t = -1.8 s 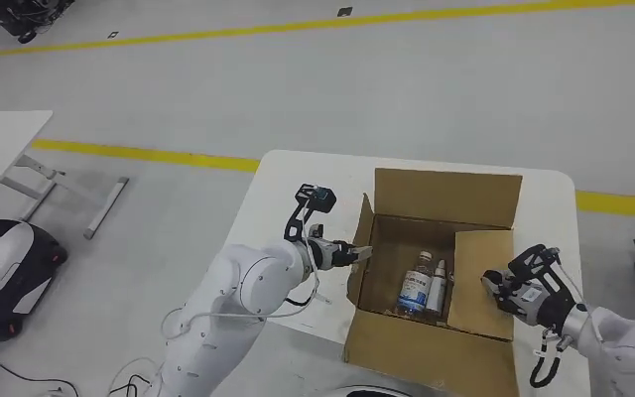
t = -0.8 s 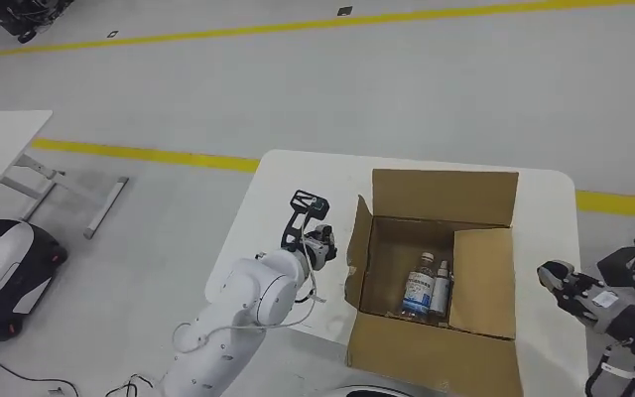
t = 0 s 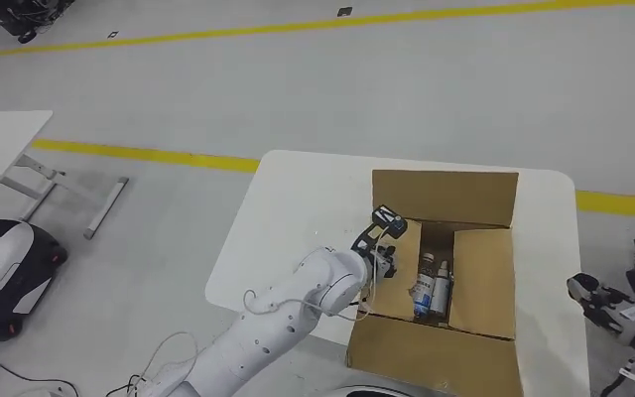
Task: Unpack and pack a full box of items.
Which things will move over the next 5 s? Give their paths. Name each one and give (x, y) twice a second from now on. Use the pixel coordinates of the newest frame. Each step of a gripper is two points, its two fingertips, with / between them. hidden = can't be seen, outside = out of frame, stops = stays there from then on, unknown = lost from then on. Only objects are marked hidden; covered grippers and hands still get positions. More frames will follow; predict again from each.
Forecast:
brown cardboard box: (436, 281) (433, 280) (433, 280) (433, 280) (433, 280) (433, 280) (433, 280) (436, 273) (439, 263) (442, 256) (442, 255)
robot's left gripper: (393, 256)/(393, 256) (387, 244)/(399, 254) (378, 234)/(410, 300) (379, 241)/(407, 309) (365, 262)/(364, 342) (351, 267)/(350, 344) (332, 262)/(330, 333) (333, 296)/(317, 360) (369, 323)/(363, 345) (373, 283)/(371, 315) (363, 225)/(375, 288)
robot's right gripper: (565, 280)/(566, 280) (560, 276)/(561, 276) (553, 276)/(553, 276) (539, 278)/(540, 278) (537, 284)/(537, 284) (534, 284)/(535, 284) (535, 290)/(535, 290) (536, 293)/(536, 293) (537, 295)/(538, 295) (537, 293)/(537, 293) (560, 287)/(560, 286)

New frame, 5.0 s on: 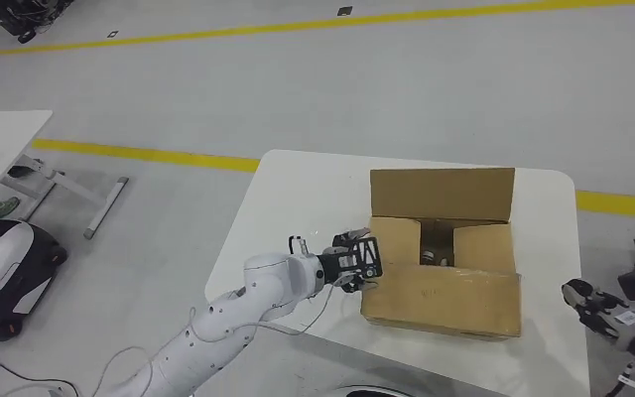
brown cardboard box: (442, 255) (442, 255) (442, 255) (442, 255) (442, 255) (441, 256) (439, 265) (438, 274) stops
robot's left gripper: (363, 225)/(375, 288) (352, 218)/(369, 276) (346, 219)/(366, 277) (340, 211)/(365, 275) (323, 209)/(352, 272) (323, 209)/(352, 272) (323, 209)/(352, 272) (323, 209)/(352, 272) (323, 209)/(352, 272) (323, 211)/(352, 274) (322, 230)/(348, 284)
robot's right gripper: (560, 287)/(560, 286) (558, 281)/(559, 281) (552, 237)/(552, 237) (552, 237)/(553, 236) (534, 199)/(534, 199) (503, 179)/(504, 179) (500, 188)/(501, 187) (491, 219)/(492, 219) (466, 234)/(466, 234) (432, 241)/(432, 241) (431, 241)/(432, 241)

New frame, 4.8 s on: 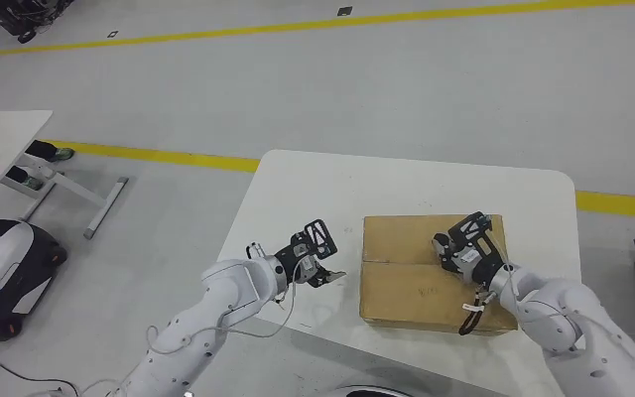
brown cardboard box: (438, 274) (438, 274) (438, 272) (438, 270) (435, 268) (433, 267) (431, 266) (429, 262) stops
clear tape strip: hidden hidden hidden (356, 259) (354, 254) (351, 251) (350, 246) (352, 233) (358, 221) (364, 216) (362, 217)
robot's left gripper: (317, 222)/(345, 278) (328, 232)/(352, 283) (341, 231)/(366, 278) (354, 245)/(355, 246) (350, 231)/(350, 232) (342, 228)/(344, 230) (343, 217)/(346, 221) (348, 204)/(349, 206) (341, 191)/(359, 214) (342, 178)/(379, 229) (334, 196)/(379, 237)
robot's right gripper: (430, 241)/(431, 241) (434, 242)/(435, 242) (435, 243)/(435, 243) (435, 241)/(435, 241) (433, 243)/(433, 243) (432, 245)/(433, 245) (430, 246)/(431, 246) (426, 248)/(427, 247) (427, 246)/(428, 246) (451, 238)/(451, 238) (461, 238)/(462, 238)

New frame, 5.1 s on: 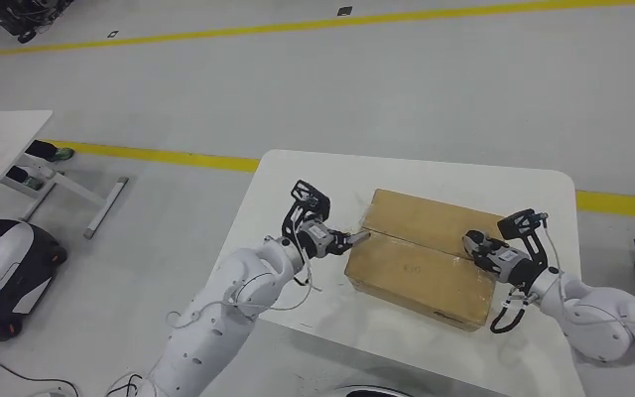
robot's left gripper: (326, 202)/(371, 237) (338, 211)/(378, 226) (359, 209)/(387, 218) (381, 205)/(381, 205) (372, 197)/(378, 199) (372, 182)/(382, 187) (335, 187)/(374, 217) (330, 216)/(366, 219) (344, 219)/(376, 215) (364, 214)/(370, 214) (368, 211)/(376, 212)
robot's right gripper: (460, 238)/(460, 238) (455, 242)/(456, 242) (452, 245)/(452, 245) (452, 246)/(452, 246) (446, 250)/(447, 250) (443, 250)/(443, 249) stops

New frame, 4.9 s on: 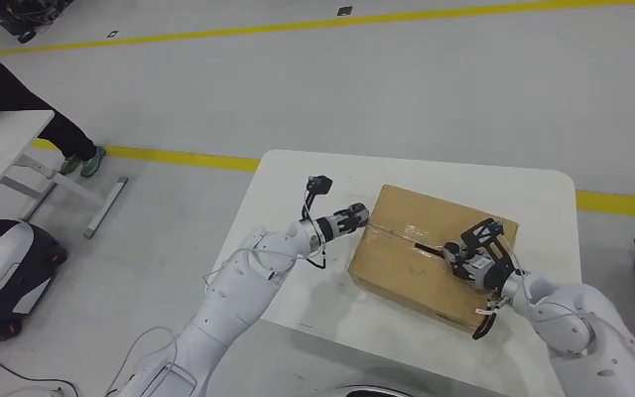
clear tape strip: (364, 220) (370, 218) (377, 217) (388, 216) (398, 213) (410, 216) (424, 218) (439, 219) (437, 222) stops
robot's left gripper: (370, 211)/(371, 211) (364, 205)/(389, 210) (378, 205)/(397, 212) (391, 213)/(403, 219) (405, 221)/(405, 221) (402, 214)/(425, 244) (420, 222)/(448, 266) (451, 246)/(471, 294) (404, 210)/(434, 269) (365, 209)/(400, 262) (364, 208)/(399, 260)
robot's right gripper: (440, 251)/(440, 251) (437, 254)/(437, 253) (471, 229)/(471, 229) (504, 224)/(505, 223) (500, 230)/(500, 230) (501, 226)/(501, 226) (564, 222)/(565, 222) (581, 220)/(581, 219) (517, 232)/(543, 220) (462, 224)/(502, 202) (452, 212)/(474, 198)

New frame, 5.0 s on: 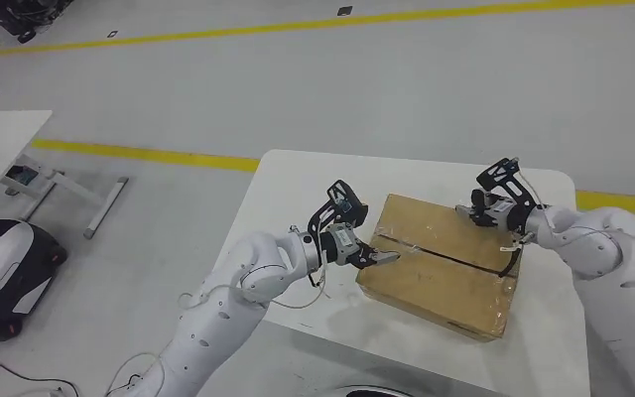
clear tape strip: (435, 222) (430, 221) (430, 221) (435, 220) (439, 226) (442, 237) (442, 244) (441, 249) (440, 254) stops
robot's right gripper: (452, 212)/(474, 198) (449, 212)/(463, 201) (459, 199)/(459, 198) (470, 192)/(471, 192) (484, 207)/(485, 207) (495, 227)/(495, 226) (497, 240)/(497, 239) (499, 250)/(499, 249) (495, 270)/(495, 270) stops

